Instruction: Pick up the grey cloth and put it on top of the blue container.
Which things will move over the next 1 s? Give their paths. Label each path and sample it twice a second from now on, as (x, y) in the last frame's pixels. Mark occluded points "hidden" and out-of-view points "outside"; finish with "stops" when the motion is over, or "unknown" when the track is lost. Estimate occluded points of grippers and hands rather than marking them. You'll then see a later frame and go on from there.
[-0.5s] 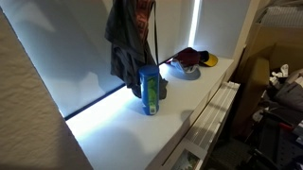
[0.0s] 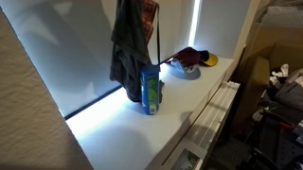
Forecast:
grey cloth with orange band: (134, 49) (140, 54) (137, 84)

